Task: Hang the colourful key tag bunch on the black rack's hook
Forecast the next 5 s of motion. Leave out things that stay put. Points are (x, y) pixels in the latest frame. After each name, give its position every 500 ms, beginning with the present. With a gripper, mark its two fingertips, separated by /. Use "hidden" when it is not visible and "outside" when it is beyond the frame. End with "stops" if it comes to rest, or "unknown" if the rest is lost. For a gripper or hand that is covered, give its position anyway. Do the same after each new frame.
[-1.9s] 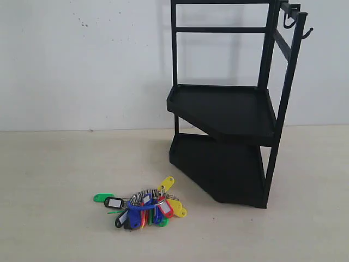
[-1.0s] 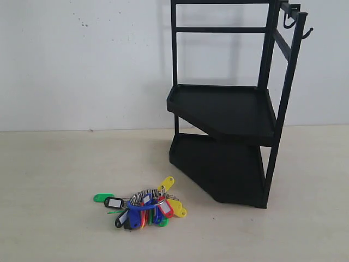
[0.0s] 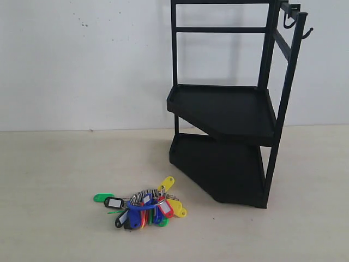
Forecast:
colourful key tag bunch: (144, 206) (144, 206) (144, 206) (144, 206) (144, 206) (144, 206) (145, 206) (146, 206) (146, 206) (146, 205) (141, 197)
robot's right gripper: outside outside (296, 164)/(296, 164) (205, 200)/(205, 200) (180, 204)/(180, 204) (145, 220)/(145, 191) (137, 218)/(136, 191) (136, 211)/(136, 207) (136, 210)/(136, 207) (135, 218)/(135, 202) (137, 210)/(137, 207)

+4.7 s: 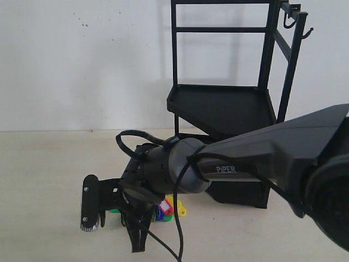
colourful key tag bunch: (146, 205) (137, 193) (129, 181) (142, 169) (261, 120) (319, 90) (302, 93) (276, 99) (291, 105) (344, 103) (334, 94)
robot's right gripper: (135, 218)/(135, 205) (136, 200)/(137, 197) (121, 145)/(123, 144) (129, 121)/(132, 120) (251, 70)/(254, 68) outside outside (268, 21)/(271, 20) (271, 35)/(275, 34) outside outside

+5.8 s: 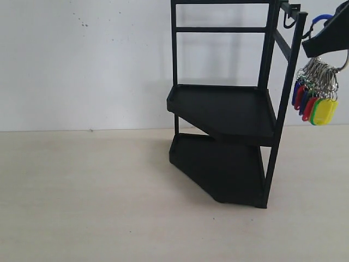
colourful key tag bunch: (319, 79) (307, 83) (295, 88) (288, 90) stops
robot's right gripper: (328, 26)/(330, 25) (323, 33)/(325, 31) (316, 37)/(319, 35) (301, 42)/(334, 27) outside outside stops

